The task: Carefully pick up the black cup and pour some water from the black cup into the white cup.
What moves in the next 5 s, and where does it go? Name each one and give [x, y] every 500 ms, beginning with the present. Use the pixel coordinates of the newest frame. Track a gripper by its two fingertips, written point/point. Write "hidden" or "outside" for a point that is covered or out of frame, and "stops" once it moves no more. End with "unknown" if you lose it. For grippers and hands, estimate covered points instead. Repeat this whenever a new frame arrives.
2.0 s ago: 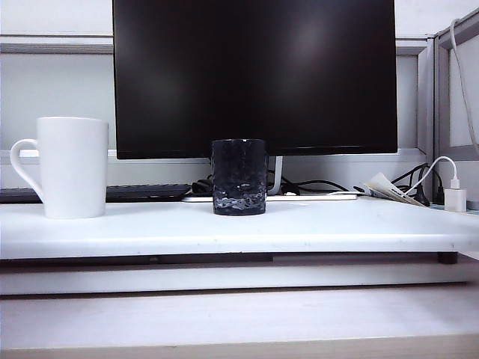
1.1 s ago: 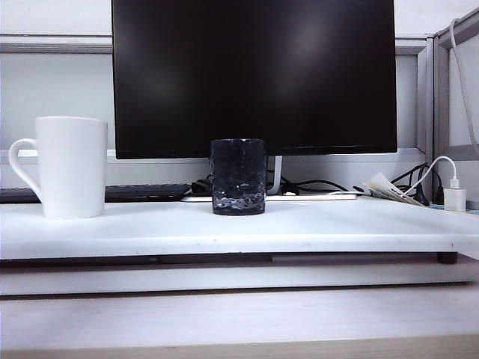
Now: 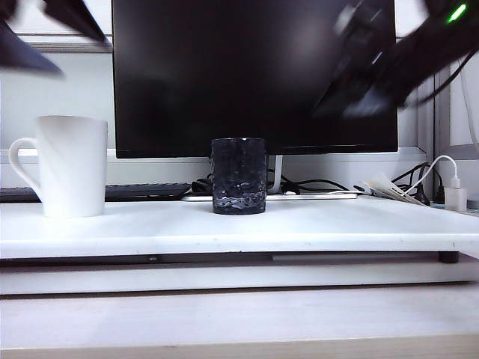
black textured glass cup: [239, 177] [239, 177] [239, 177] [237, 176] [236, 176] [235, 176] [239, 159] [222, 40] [163, 32] [147, 93] [130, 97]
robot's left gripper: [57, 67]/[103, 37] [52, 102]/[111, 97] [47, 109]/[106, 105] [41, 118]/[101, 115] [40, 118]/[100, 115] [38, 121]/[98, 119] [25, 102]/[88, 102] outside/[45, 35] outside/[50, 35] outside/[41, 58] outside/[32, 65]
robot's right gripper: [318, 104]/[351, 108] [271, 170]/[300, 169] [260, 174]/[288, 172] [252, 175]/[281, 177] [250, 172]/[265, 173] [256, 173]/[258, 173] [261, 158]/[263, 158] [246, 29]/[248, 30] [187, 43]/[188, 44] [174, 89]/[176, 89] [152, 82]/[154, 81]

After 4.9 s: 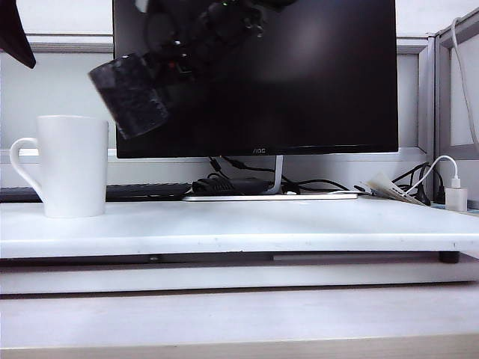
black textured glass cup: [129, 96] [136, 105] [145, 99] [133, 88] [134, 88] [137, 87] [138, 84] [136, 79] [135, 74] [125, 56] [121, 18]
robot's left gripper: outside/[33, 64] outside/[30, 66] outside/[27, 68] outside/[26, 73] outside/[23, 78] outside/[23, 78] outside/[21, 79] outside/[20, 81] stops
robot's right gripper: [155, 82]/[157, 82] [155, 84]/[156, 83] [160, 74]/[162, 73] [145, 59]/[146, 58] [142, 59]/[143, 57] [144, 56]/[145, 54] [143, 52]/[144, 50] [139, 46]/[140, 44] [133, 38]/[134, 36] [128, 34]/[129, 32] outside

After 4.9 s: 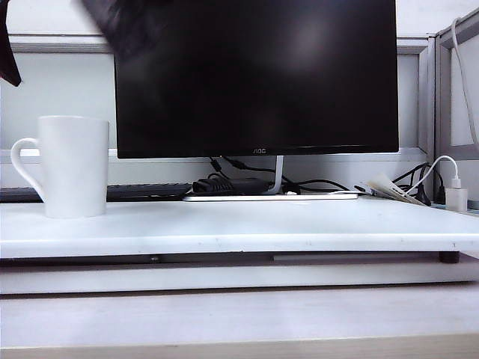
black textured glass cup: [121, 18] hidden [262, 35] [248, 118] [251, 156] [254, 160] [256, 154] [253, 165] [251, 174] [250, 175] [246, 176]
robot's left gripper: outside/[18, 83] outside/[19, 76] outside/[23, 69] stops
robot's right gripper: outside outside [288, 30]/[291, 31] [289, 140]/[292, 141] [284, 166]/[286, 167] [288, 176]/[290, 177] [285, 152]/[287, 153] [284, 153]/[287, 153] [280, 172]/[282, 172] [280, 178]/[282, 178] [272, 193]/[292, 195]

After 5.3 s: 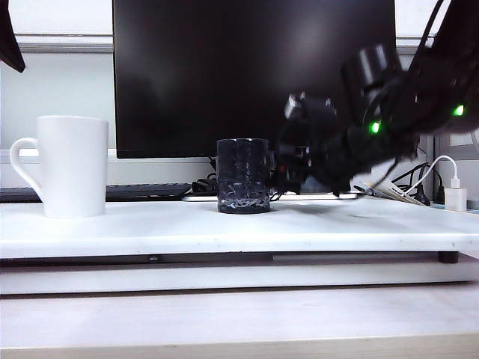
robot's left gripper: outside/[22, 68] outside/[20, 60] outside outside outside outside outside outside outside outside outside
robot's right gripper: [268, 186]/[295, 189] [277, 115]/[305, 120] outside outside outside [467, 138]/outside outside outside outside outside outside

